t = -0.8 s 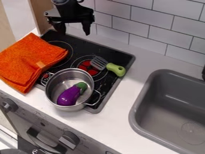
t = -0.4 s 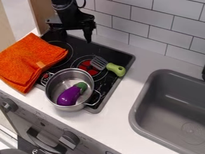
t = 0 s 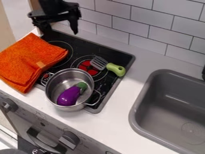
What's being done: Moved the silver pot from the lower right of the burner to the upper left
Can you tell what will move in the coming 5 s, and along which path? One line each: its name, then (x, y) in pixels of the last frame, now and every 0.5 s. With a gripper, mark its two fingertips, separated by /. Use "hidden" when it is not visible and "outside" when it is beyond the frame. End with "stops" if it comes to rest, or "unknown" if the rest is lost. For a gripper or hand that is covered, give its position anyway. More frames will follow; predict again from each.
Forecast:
silver pot: (70, 89) (70, 89) (70, 89) (70, 89) (70, 89) (69, 93) (69, 84) (61, 55) (62, 37) (73, 34) (77, 35)
purple toy eggplant: (71, 95) (71, 95) (71, 95) (71, 95) (71, 94) (70, 99) (69, 89) (62, 59) (62, 39) (74, 37) (79, 38)
black robot gripper: (49, 37)/(76, 34) (33, 65)/(63, 59) (29, 84)/(59, 79) (28, 100)/(57, 95) (33, 104)/(58, 103) (42, 107)/(51, 106) (45, 97)/(51, 95) (43, 71)/(48, 69) (49, 53)/(52, 51) (64, 51)/(67, 49) (69, 51)/(73, 48)

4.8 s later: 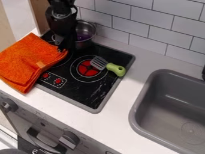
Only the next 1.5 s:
black robot gripper: (70, 51)/(73, 49) (67, 50)/(74, 46) (64, 49)/(75, 42) (61, 48)/(76, 39)

